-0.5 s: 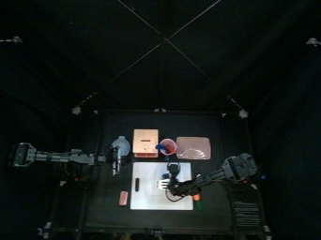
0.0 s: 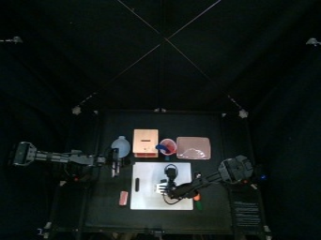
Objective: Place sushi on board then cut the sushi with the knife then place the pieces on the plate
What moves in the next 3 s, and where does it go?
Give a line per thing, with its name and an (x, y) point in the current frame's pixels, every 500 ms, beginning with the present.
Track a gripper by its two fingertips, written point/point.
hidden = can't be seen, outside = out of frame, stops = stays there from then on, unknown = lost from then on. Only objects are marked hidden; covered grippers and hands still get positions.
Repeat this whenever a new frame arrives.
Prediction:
robot's right gripper: (160, 186)/(169, 186) (160, 188)/(169, 188) (165, 186)/(174, 180) (175, 171)/(181, 161) (168, 161)/(170, 150) (166, 157)/(167, 146) (171, 154)/(171, 144)

